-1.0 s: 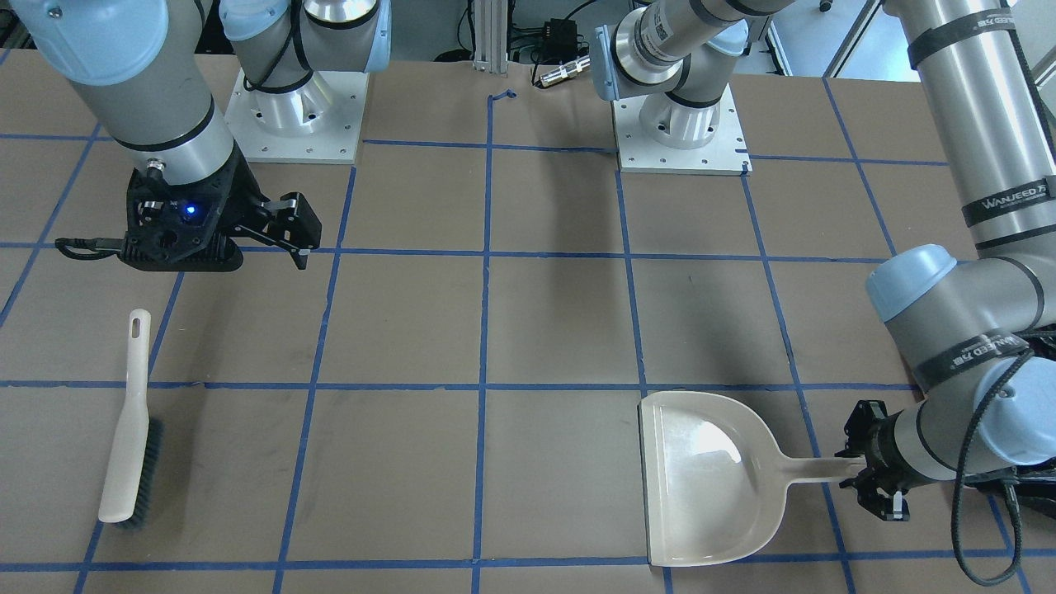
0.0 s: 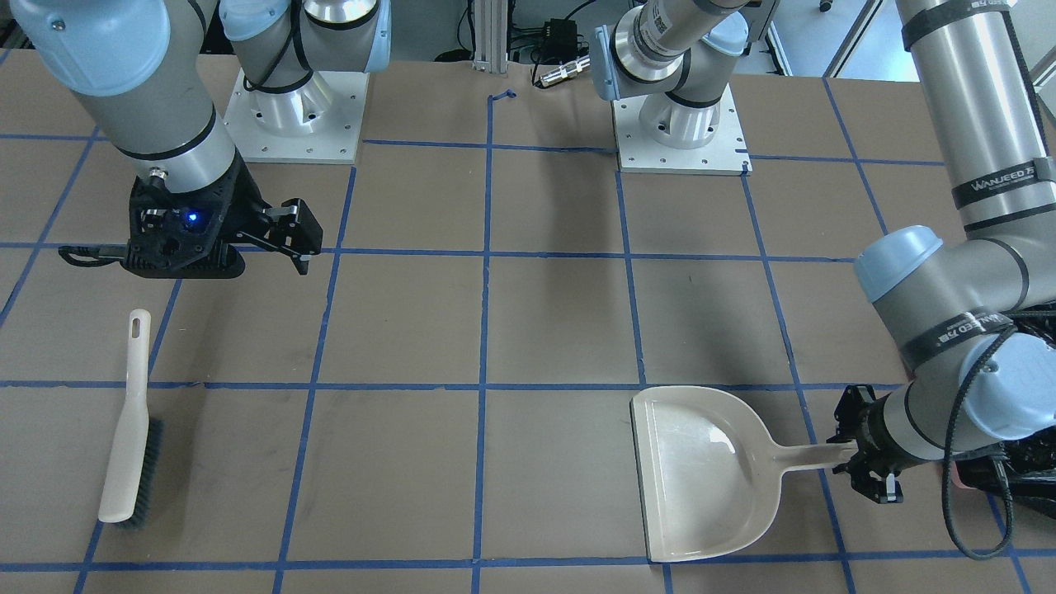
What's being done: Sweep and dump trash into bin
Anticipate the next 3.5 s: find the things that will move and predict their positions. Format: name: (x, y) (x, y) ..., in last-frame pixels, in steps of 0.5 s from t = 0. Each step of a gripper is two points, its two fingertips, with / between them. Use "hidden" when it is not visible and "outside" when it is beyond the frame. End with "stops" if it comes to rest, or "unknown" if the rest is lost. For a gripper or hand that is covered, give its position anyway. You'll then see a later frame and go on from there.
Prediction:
robot's left gripper: (831, 445)/(837, 469) (830, 443)/(837, 472) (848, 440)/(860, 484) (911, 427)/(932, 504) (962, 394)/(944, 468) (925, 348)/(866, 398) (823, 311)/(740, 328) (757, 294)/(672, 294)

